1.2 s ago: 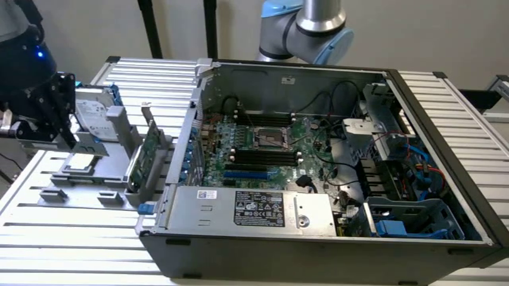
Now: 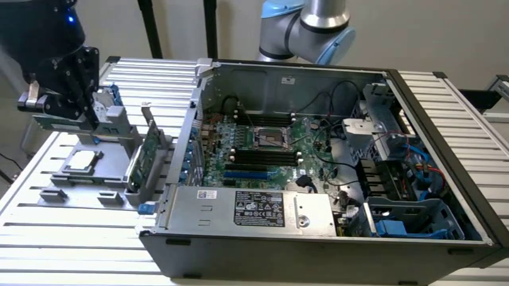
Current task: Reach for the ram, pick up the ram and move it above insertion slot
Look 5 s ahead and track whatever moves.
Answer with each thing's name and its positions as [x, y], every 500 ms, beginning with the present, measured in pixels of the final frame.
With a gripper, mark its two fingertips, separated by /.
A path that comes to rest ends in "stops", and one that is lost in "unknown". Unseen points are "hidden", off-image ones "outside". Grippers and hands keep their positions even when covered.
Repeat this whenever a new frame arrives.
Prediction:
green RAM stick: [82, 126] [99, 124] [117, 122] [135, 119] [152, 117] [168, 115] [183, 114] [199, 114] [214, 113] [229, 113] [242, 112]
gripper: [107, 126]/[107, 128] [125, 124]/[125, 126] [143, 121]/[142, 123] [160, 118]/[159, 120] [176, 116]/[176, 118] [192, 115]/[192, 117] [208, 114]/[208, 116] [223, 114]/[223, 115] [239, 114]/[239, 116] [253, 114]/[253, 116] [264, 113]/[264, 115]

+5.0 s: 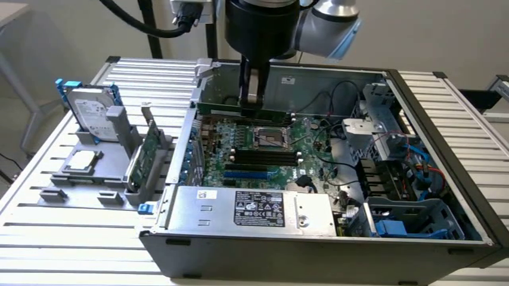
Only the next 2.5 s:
green RAM stick: [242, 112] [251, 108] [259, 104] [265, 99] [267, 97] [269, 95]
gripper: [264, 113]/[264, 115] [273, 109]/[273, 111] [279, 105]/[279, 106] [283, 100]/[283, 101] [285, 95]/[285, 97] [286, 96]/[286, 97]

